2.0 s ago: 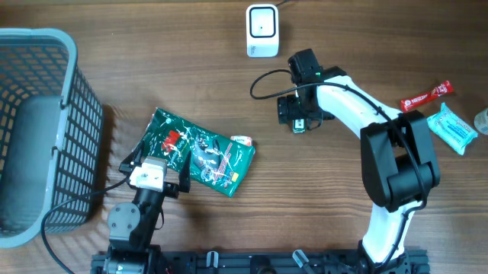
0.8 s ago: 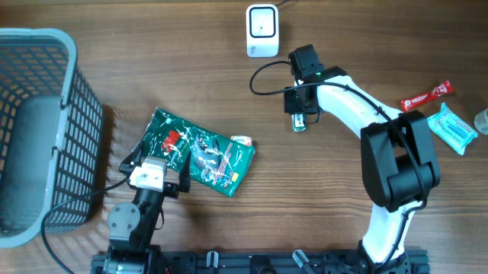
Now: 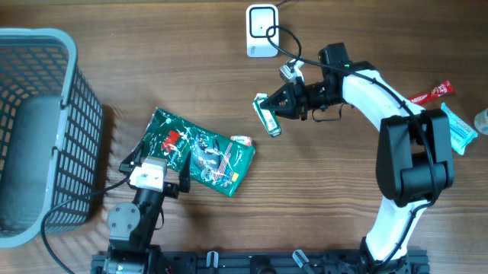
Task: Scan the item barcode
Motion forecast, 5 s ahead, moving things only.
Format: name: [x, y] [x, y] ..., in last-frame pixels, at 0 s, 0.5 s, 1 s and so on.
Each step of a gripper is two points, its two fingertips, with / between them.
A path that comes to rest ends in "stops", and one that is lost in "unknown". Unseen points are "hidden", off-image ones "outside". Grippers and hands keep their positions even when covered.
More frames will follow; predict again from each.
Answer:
small green and white pack: [267, 115] [289, 119] [307, 76] [299, 25] [280, 13] [282, 15] [346, 30] [427, 68] [435, 93] stops
red Nescafe stick sachet: [427, 97] hidden [427, 97] [427, 97] [427, 97] [427, 97] [427, 97] [430, 100] [435, 106] stops
robot's right gripper: [262, 107]/[262, 109] [278, 106]/[279, 107] [319, 65]/[323, 64] outside outside [267, 9]/[269, 6] [361, 22]/[364, 19] [436, 85]/[469, 87] [352, 25]/[382, 45] [206, 110]/[233, 97] [206, 138]/[208, 137]

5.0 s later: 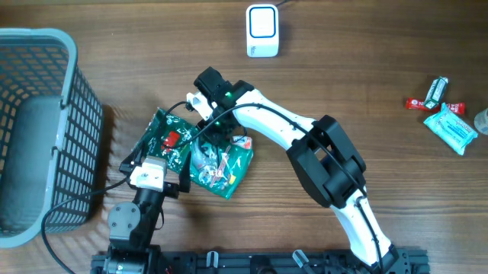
green 3M glove packet: [194, 153] [229, 124] [279, 125] [286, 126] [288, 130] [291, 137] [282, 133] [298, 135] [297, 137] [297, 138] [272, 141]
robot's right gripper: [206, 138]/[208, 137] [259, 95]/[259, 95] [303, 115]/[307, 116] [278, 111]/[313, 111] [279, 124]/[298, 122] [284, 140]/[285, 140] [280, 134]/[281, 135] [303, 118]/[331, 129] [273, 121]/[303, 134] [274, 124]/[304, 134] [265, 136]/[266, 136]

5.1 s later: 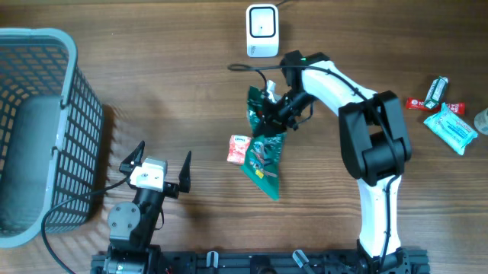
green 3M glove packet: [265, 142] [240, 110] [243, 98] [262, 93] [295, 95] [286, 81] [313, 76] [341, 81] [352, 78] [313, 63] [279, 37]
robot's right gripper: [252, 134]/[253, 134] [233, 98]/[233, 99] [230, 87]/[230, 88] [280, 90]/[281, 90] [280, 115]/[280, 113] [271, 109]/[270, 108] [313, 63]/[313, 63] [330, 60]/[330, 61] [356, 62]/[355, 62] [303, 57]/[304, 57] [279, 2]/[280, 2]

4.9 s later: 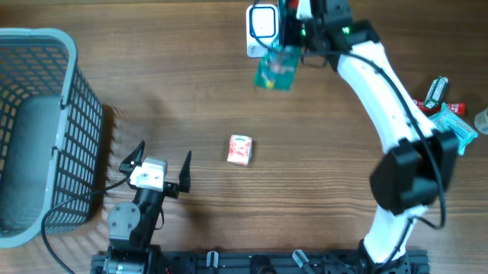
green 3M glove packet: [282, 40] [268, 24] [284, 24] [348, 46] [411, 69] [423, 73] stops
robot's right gripper: [282, 23]/[283, 23] outside outside [361, 5]/[362, 5] [420, 51]/[430, 58] [432, 12]/[455, 42] [243, 106]/[279, 106] [239, 142]/[276, 140] [237, 145]/[256, 132] [241, 148]/[254, 137] [243, 147]/[250, 141]

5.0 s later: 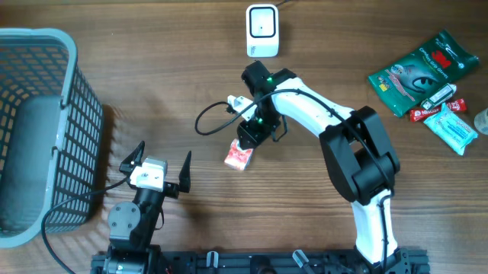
red and white tissue pack: [239, 155] [242, 139] [246, 123] [258, 127] [258, 127] [258, 127] hidden hidden [247, 100] [249, 105] [252, 81]
robot's right gripper: [243, 147]/[250, 141] [245, 147]/[245, 147] [255, 112]/[255, 112] [254, 123]/[275, 111] [265, 114]/[283, 120] [271, 125]/[282, 130] [248, 136]/[265, 130] [260, 122]/[261, 122] [241, 103]/[242, 100] [255, 115]/[254, 113] [255, 98]/[256, 101]

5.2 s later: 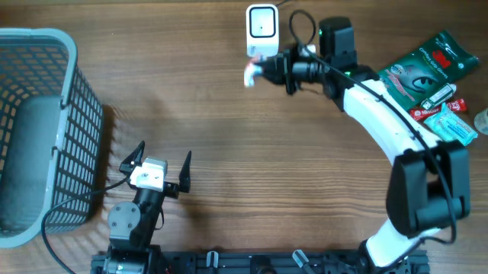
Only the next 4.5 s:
red and white tissue pack: [253, 71] [259, 28] [276, 27] [382, 88] [425, 137] hidden hidden hidden hidden hidden
robot's right gripper: [253, 63]/[253, 66] [262, 8]/[261, 11] [250, 10]/[250, 12] [421, 94]/[422, 97] [442, 126]/[457, 153] [400, 60]/[427, 99] [355, 81]/[399, 105] [293, 88]/[354, 68] [310, 38]/[383, 15] [357, 69]/[420, 49]

